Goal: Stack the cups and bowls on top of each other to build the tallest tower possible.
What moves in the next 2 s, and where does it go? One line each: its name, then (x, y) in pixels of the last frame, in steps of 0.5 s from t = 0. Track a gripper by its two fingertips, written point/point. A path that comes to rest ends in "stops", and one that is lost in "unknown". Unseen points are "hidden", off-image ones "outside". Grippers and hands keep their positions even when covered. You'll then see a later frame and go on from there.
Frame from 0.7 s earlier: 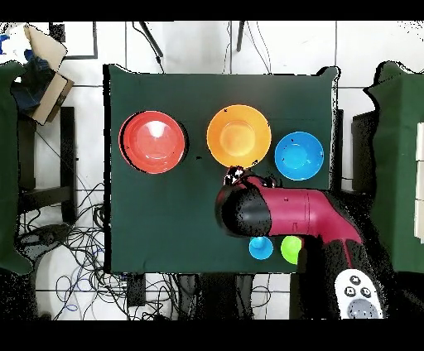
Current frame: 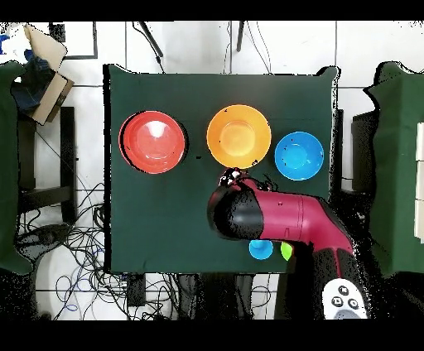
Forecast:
gripper: (243, 170)/(256, 177) (246, 171)/(260, 178) (255, 171)/(268, 178) (251, 170)/(264, 176) (253, 169)/(267, 174)

